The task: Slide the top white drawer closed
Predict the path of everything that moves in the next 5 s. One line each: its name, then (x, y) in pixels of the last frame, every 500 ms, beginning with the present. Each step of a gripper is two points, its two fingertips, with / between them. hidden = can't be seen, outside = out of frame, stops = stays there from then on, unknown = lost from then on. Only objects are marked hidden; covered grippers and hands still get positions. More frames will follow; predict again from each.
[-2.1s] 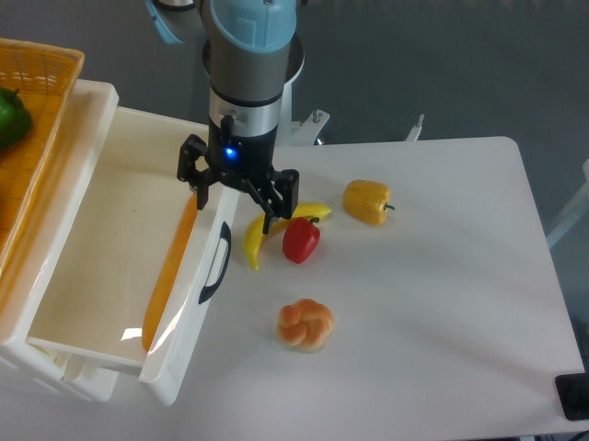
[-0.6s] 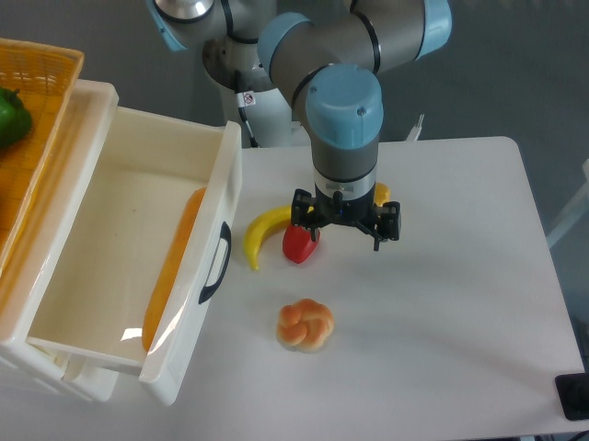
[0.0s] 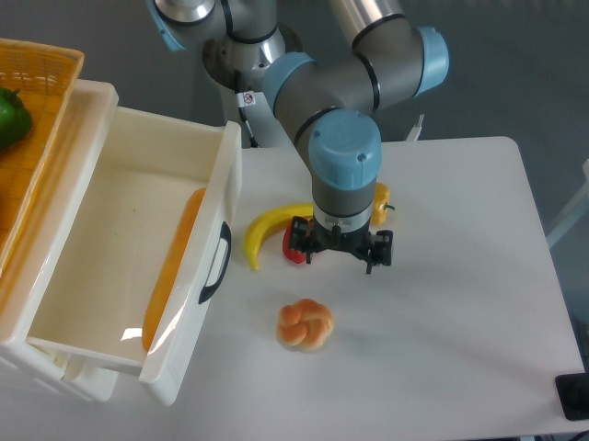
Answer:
top white drawer: (134, 252) (134, 252) (134, 252) (134, 252) (132, 251) (123, 248) (115, 245) stops
gripper: (369, 268)/(315, 259) (340, 288)/(287, 275) (314, 301)/(263, 285) (300, 303)/(250, 286) (294, 298)/(243, 281) (287, 290)/(236, 272) (273, 286)/(223, 267) (273, 283)/(221, 264) (284, 287)/(233, 268) (282, 290)/(231, 272) (278, 291)/(229, 272)

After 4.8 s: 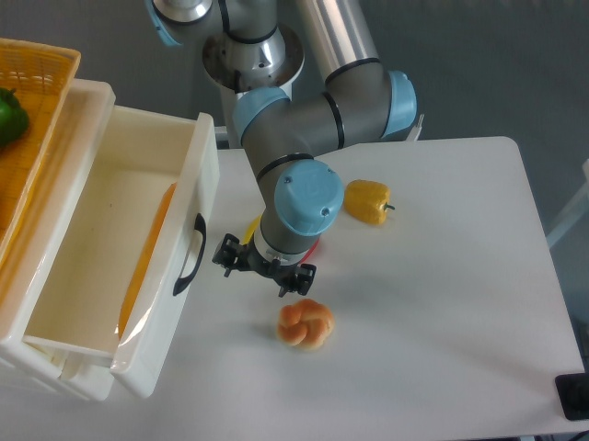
top white drawer: (113, 244) (113, 244) (110, 243) (107, 243) (104, 242) (91, 239) (77, 235) (63, 232) (55, 231) (50, 230) (48, 229)
gripper: (280, 290)/(230, 272) (276, 291)/(227, 273) (272, 291)/(223, 272) (267, 290)/(217, 271) (259, 288)/(210, 268) (246, 288)/(196, 266) (228, 288)/(179, 264) (215, 286)/(166, 261) (205, 286)/(156, 261) (202, 285)/(153, 260) (199, 285)/(150, 260)

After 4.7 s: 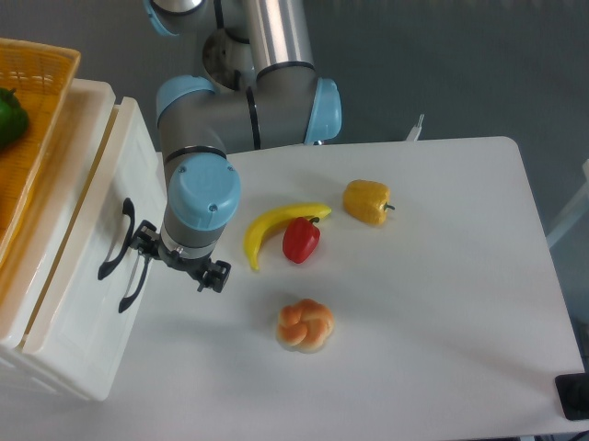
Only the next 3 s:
gripper: (200, 285)/(151, 260) (198, 285)/(149, 260) (197, 285)/(148, 260) (196, 286)/(148, 260) (197, 286)/(148, 260) (216, 294)/(166, 269) (285, 297)/(236, 270)

